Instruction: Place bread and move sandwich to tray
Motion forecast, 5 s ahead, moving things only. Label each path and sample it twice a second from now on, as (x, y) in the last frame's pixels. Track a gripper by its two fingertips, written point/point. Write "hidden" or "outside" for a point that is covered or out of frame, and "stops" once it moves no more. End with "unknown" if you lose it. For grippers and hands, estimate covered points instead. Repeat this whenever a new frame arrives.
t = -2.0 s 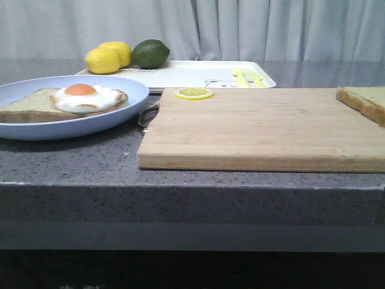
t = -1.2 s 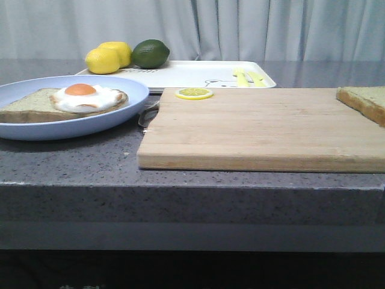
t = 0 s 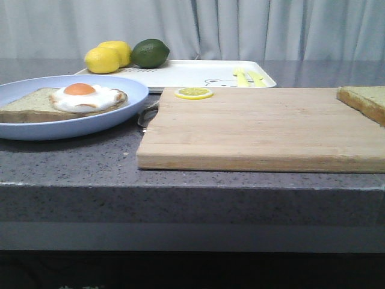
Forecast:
plain bread slice: (378, 104) (378, 104) (378, 104) (378, 104) (378, 104) (378, 104) (378, 104) (378, 104) (374, 104) (321, 27) (56, 15)

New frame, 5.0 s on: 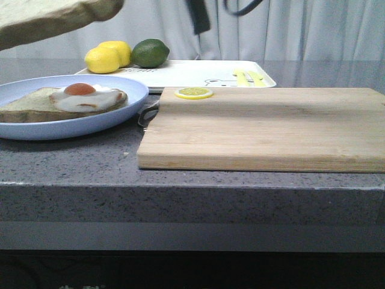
plain bread slice: (48, 15) (44, 64) (49, 76) (46, 84) stops
robot's right gripper: outside (109, 41)/(113, 49) (108, 46)/(120, 66) (155, 34)/(170, 56) outside outside outside outside outside outside outside

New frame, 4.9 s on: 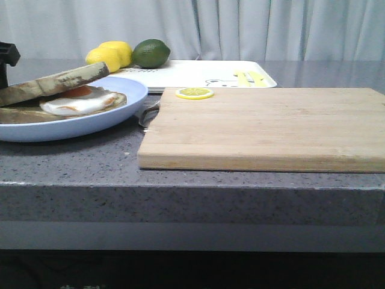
plain bread slice: (47, 85) (45, 83) (52, 55) (115, 28) (152, 20) (155, 37) (158, 53) stops
light blue plate: (53, 110) (52, 106) (57, 82) (123, 49) (162, 37) (166, 53) (169, 69) stops
bread slice with fried egg: (59, 107) (59, 103) (60, 85) (126, 50) (164, 36) (167, 51) (170, 65) stops
robot's left gripper: outside outside outside outside (115, 47)/(116, 46) (115, 60)/(118, 56) outside outside outside (48, 26)/(48, 26) outside

